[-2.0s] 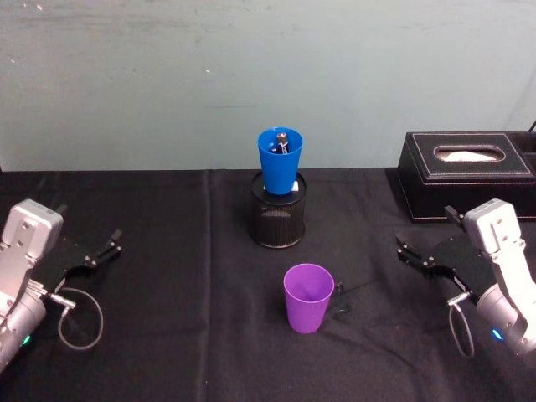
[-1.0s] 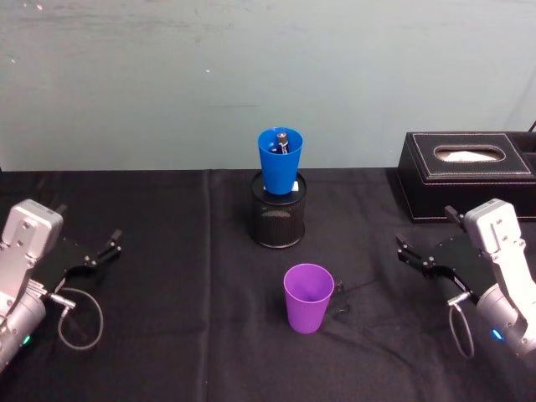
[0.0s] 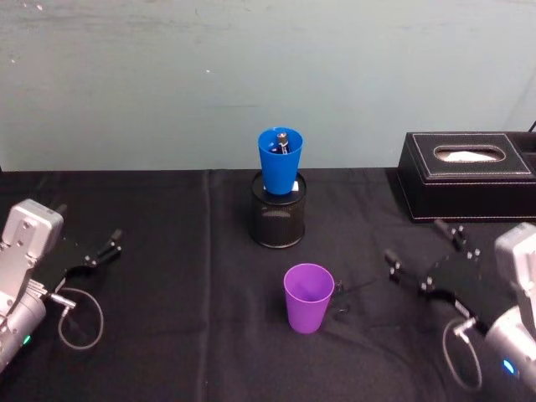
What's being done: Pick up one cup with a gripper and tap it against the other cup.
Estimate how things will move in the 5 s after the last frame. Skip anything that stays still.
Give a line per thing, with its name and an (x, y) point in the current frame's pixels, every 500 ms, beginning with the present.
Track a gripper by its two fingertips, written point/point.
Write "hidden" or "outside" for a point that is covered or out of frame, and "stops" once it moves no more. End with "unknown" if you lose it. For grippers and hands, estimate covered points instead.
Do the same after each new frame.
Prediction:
purple plastic cup: (307, 297) (307, 297) (307, 297) (307, 297) (307, 297) (307, 297) (304, 285) (303, 252) (301, 227) stops
robot's right gripper: (387, 259)/(433, 229) (344, 329)/(380, 289) (311, 319)/(345, 278) (292, 309)/(324, 271) (288, 305)/(320, 267) (289, 303)/(318, 269) (290, 298)/(314, 269) (285, 251)/(310, 221) (282, 224)/(309, 195) stops

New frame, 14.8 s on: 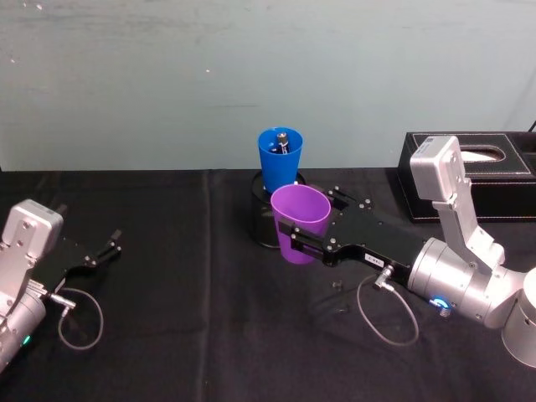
purple plastic cup: (300, 223) (300, 223) (300, 223) (300, 223) (300, 223) (296, 229) (291, 218) (286, 195) (281, 178) (280, 166) (280, 157)
robot's right gripper: (282, 223)/(309, 194) (282, 223)/(309, 194) (282, 223)/(309, 194) (282, 223)/(309, 194) (282, 223)/(309, 194) (279, 232)/(305, 203) (275, 218)/(304, 194) (268, 193)/(297, 170) (262, 176)/(291, 153) (261, 165)/(290, 142) (263, 154)/(292, 132)

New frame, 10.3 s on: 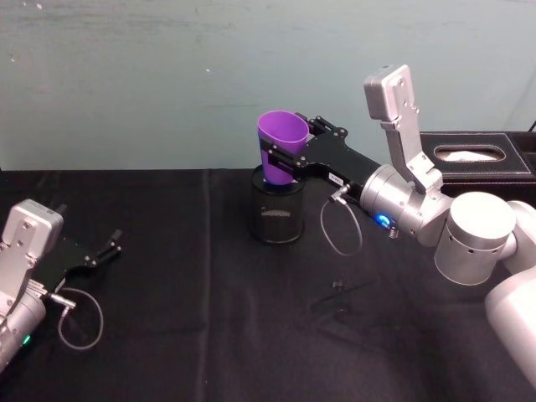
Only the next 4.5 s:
purple plastic cup: (282, 146) (282, 146) (282, 146) (282, 146) (282, 146) (281, 163) (287, 201) (296, 255) (302, 279) (300, 278)
robot's right gripper: (265, 142)/(294, 121) (265, 142)/(294, 121) (265, 142)/(294, 121) (265, 142)/(294, 121) (264, 142)/(294, 121) (263, 162)/(293, 138) (266, 200)/(297, 172) (277, 261)/(307, 233) (290, 281)/(321, 257) (284, 278)/(314, 255)

